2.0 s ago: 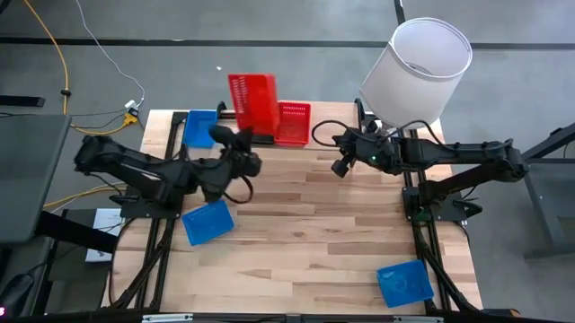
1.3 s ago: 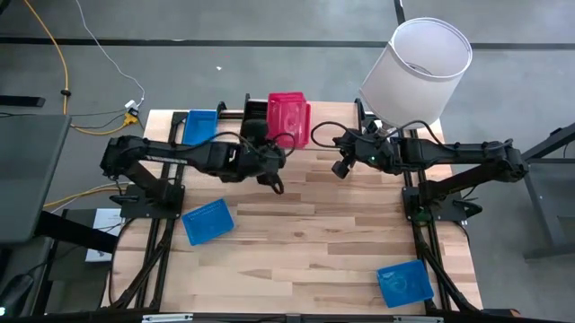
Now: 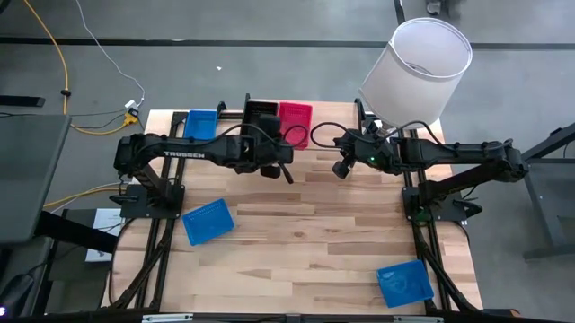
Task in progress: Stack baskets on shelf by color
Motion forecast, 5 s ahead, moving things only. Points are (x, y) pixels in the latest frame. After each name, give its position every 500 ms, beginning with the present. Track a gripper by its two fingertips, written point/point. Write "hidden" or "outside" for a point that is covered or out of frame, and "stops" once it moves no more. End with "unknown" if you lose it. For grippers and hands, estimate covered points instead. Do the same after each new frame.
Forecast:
blue plastic basket: (404, 283) (404, 283) (404, 283) (404, 283) (404, 283) (404, 283) (399, 270) (381, 246) (370, 234) stops
robot's left gripper: (282, 135)/(282, 141) (276, 127)/(278, 140) (259, 168)/(258, 177) (245, 182)/(244, 191) (244, 182)/(244, 191) (244, 191)/(242, 200) stops
robot's right gripper: (333, 140)/(333, 140) (335, 142)/(335, 142) (337, 162)/(337, 162) (362, 234)/(362, 234) (396, 281)/(396, 281) (400, 289)/(400, 289) (407, 259)/(407, 259) (368, 235)/(368, 235) (361, 235)/(361, 235) (384, 261)/(384, 261) (381, 261)/(384, 252)

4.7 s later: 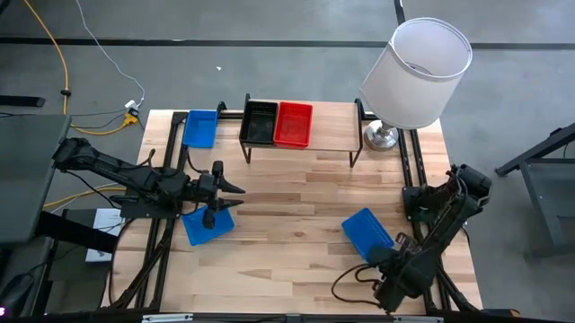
blue plastic basket: (368, 235) (368, 235) (368, 235) (364, 235) (335, 203) (321, 169) (324, 150) (328, 131) (329, 124) stops
robot's right gripper: (387, 262)/(388, 261) (382, 263)/(384, 251) (383, 260)/(384, 248) (379, 256)/(379, 255) (331, 237)/(331, 237) (334, 176)/(334, 176) (335, 155)/(335, 155) (331, 147)/(331, 147) (329, 146)/(329, 146) (331, 149)/(333, 143) (340, 148)/(343, 140)

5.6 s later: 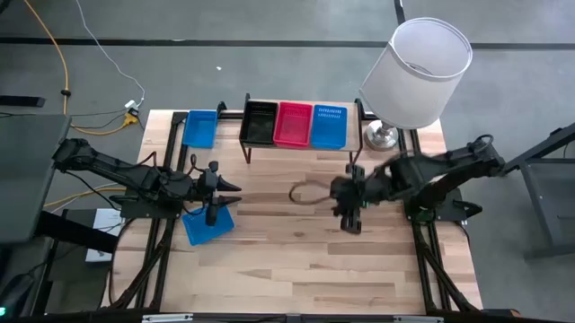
blue plastic basket: (208, 222) (208, 222) (208, 222) (208, 222) (209, 221) (210, 221) (214, 218) (240, 224) (266, 222) (275, 223) (279, 225)
robot's left gripper: (241, 190)/(241, 198) (248, 211)/(246, 218) (235, 223)/(232, 231) (210, 241)/(207, 249) (186, 241)/(183, 248) (190, 230)/(186, 236) (196, 230)/(195, 231) (222, 239)/(222, 239) (253, 236)/(253, 236) (262, 236)/(262, 236) (265, 237)/(264, 237)
robot's right gripper: (331, 207)/(332, 198) (335, 237)/(336, 229) (327, 241)/(327, 233) (326, 238)/(326, 230) (325, 237)/(325, 228) (325, 236)/(325, 228) (324, 237)/(324, 228) (306, 230)/(307, 222) (294, 213)/(298, 207) (291, 209)/(295, 203) (290, 208)/(294, 202)

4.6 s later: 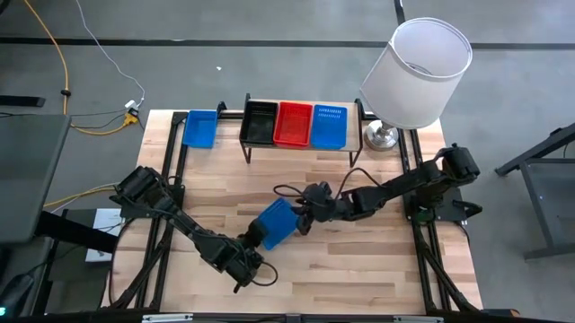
blue plastic basket: (276, 223) (279, 225) (281, 224) (283, 222) (283, 222) (282, 222) (281, 222) (281, 222) (281, 222) (290, 223) (302, 204)
robot's left gripper: (262, 236)/(262, 236) (265, 237)/(265, 237) (267, 236)/(267, 236) (273, 232)/(269, 237) (259, 235)/(254, 244) (239, 235)/(237, 247) (238, 230)/(238, 242) stops
robot's right gripper: (291, 208)/(295, 203) (293, 208)/(298, 203) (294, 213)/(299, 208) (299, 211)/(303, 207) (300, 208)/(303, 205) (300, 208)/(302, 205) (298, 210)/(300, 207) (296, 212)/(304, 203) (294, 215)/(302, 205) (298, 208)/(298, 208) (311, 192)/(311, 192)

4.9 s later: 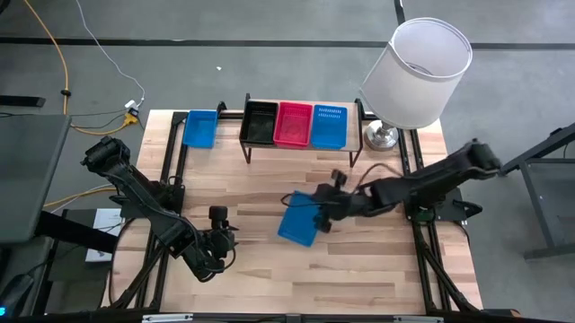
blue plastic basket: (300, 218) (312, 149) (328, 129) stops
robot's right gripper: (308, 198)/(308, 198) (319, 135)/(319, 135) (331, 113)/(331, 113) (329, 111)/(329, 111) (331, 112)/(331, 112) (329, 109)/(329, 109) (331, 107)/(333, 102) (332, 107)/(336, 97) (327, 102)/(328, 101) stops

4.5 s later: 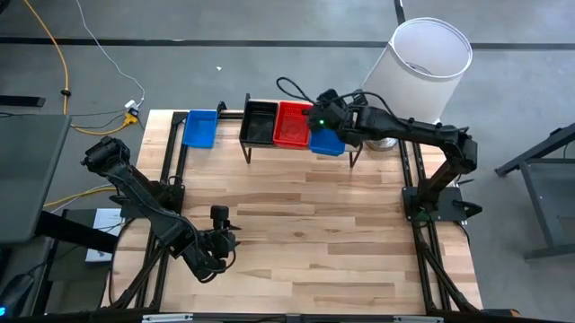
robot's left gripper: (241, 230)/(240, 242) (241, 230)/(240, 242) (241, 230)/(240, 242) (242, 230)/(241, 242) (240, 233)/(240, 245) (241, 232)/(240, 244) (240, 215)/(240, 226) (206, 183)/(207, 194) (208, 153)/(208, 163) (200, 145)/(199, 154) (204, 141)/(202, 150)
robot's right gripper: (329, 100)/(329, 100) (329, 101)/(329, 101) (327, 106)/(327, 106) (330, 162)/(330, 162) (327, 156)/(327, 156) (329, 151)/(329, 151) (335, 168)/(335, 168) (334, 188)/(334, 188) (329, 193)/(329, 193) stops

